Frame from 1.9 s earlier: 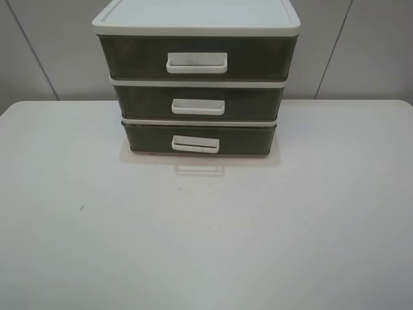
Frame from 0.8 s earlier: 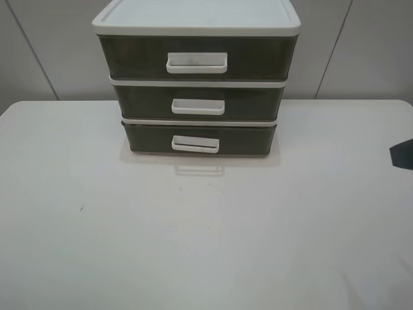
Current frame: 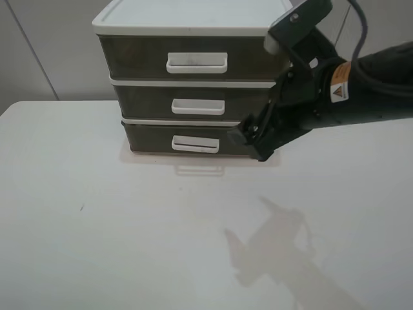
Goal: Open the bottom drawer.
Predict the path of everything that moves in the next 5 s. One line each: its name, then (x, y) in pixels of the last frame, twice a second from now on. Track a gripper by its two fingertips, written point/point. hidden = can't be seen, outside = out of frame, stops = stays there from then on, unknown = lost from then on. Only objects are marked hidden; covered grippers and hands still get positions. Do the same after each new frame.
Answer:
black robot gripper: (229, 136)/(228, 132) (217, 180)/(219, 139) (212, 184)/(210, 138) (206, 186)/(204, 139) (200, 189)/(198, 142) (195, 190)/(196, 143) (195, 186)/(198, 139) (196, 184)/(199, 138) (196, 186)/(200, 141) (197, 178)/(200, 145) (197, 167)/(199, 147)

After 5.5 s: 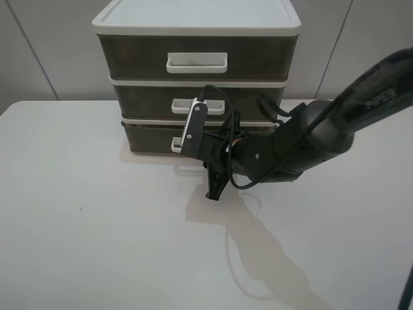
translucent brown drawer with white handle: (199, 132) (198, 136) (196, 140) (196, 144) (196, 147) (197, 151) (199, 155) (202, 159) stops
black robot gripper: (197, 154)/(198, 149) (196, 161)/(196, 155) (196, 167)/(196, 162) (197, 175)/(196, 170) (199, 182)/(198, 176) (203, 188)/(202, 183) (208, 195)/(206, 190) (213, 204)/(210, 196) (215, 210)/(209, 190) (218, 216)/(208, 184) (214, 198)/(215, 157)

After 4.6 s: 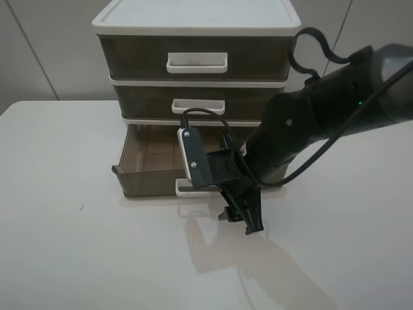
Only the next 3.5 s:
black robot gripper: (218, 218)/(207, 183) (212, 190)/(218, 147) (308, 101)/(306, 94) (392, 78)/(394, 64) outside outside outside outside

